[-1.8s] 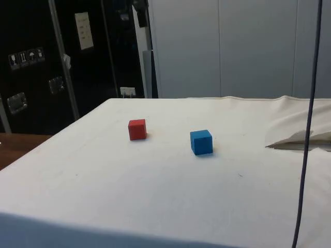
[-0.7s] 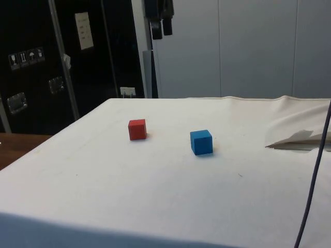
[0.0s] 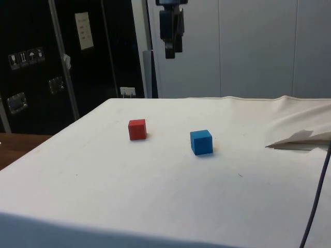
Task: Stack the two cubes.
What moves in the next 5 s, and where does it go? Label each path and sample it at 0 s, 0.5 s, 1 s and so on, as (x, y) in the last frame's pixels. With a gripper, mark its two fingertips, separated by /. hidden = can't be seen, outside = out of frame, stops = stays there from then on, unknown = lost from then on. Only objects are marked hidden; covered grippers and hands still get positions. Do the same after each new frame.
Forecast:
blue cube: (201, 142) (201, 142) (201, 142) (201, 142) (201, 142) (201, 142) (201, 142) (201, 142) (201, 141) (195, 131) (189, 117)
black robot gripper: (170, 57)/(178, 51) (177, 75)/(183, 67) (184, 92)/(188, 82) (189, 107)/(191, 95) (194, 121)/(194, 107) (199, 133)/(197, 118) (203, 142)/(198, 126) (206, 147)/(200, 132) (205, 148)/(201, 137) (199, 137)/(195, 128) (192, 123)/(188, 115)

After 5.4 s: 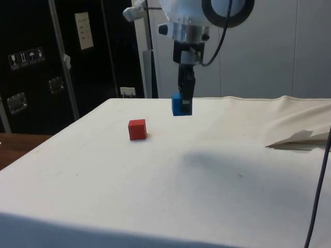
blue cube: (182, 104) (171, 91) (160, 81) (145, 76) (135, 75) (132, 78) (129, 82) (129, 90) (131, 97) (132, 105) (134, 110)
black robot gripper: (186, 110)/(182, 102) (174, 97)/(171, 90) (162, 86)/(160, 80) (147, 82)/(146, 76) (136, 82)/(137, 76) (132, 83)/(135, 78) (129, 87)/(132, 82) (129, 95)/(133, 89) (130, 102)/(134, 96) (132, 110)/(136, 103) (133, 115)/(137, 108)

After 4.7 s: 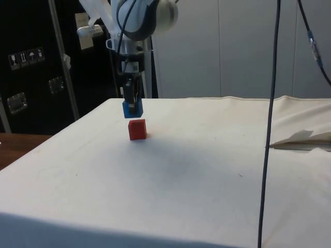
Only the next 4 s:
blue cube: (133, 108) (134, 112) (134, 114) stops
black robot gripper: (132, 113)/(137, 105) (134, 117)/(138, 109) (134, 119)/(138, 111) (133, 119)/(138, 111) (132, 119)/(139, 108) (131, 110)/(138, 101) (131, 95)/(138, 86) (130, 77)/(138, 70) (130, 60)/(138, 53)

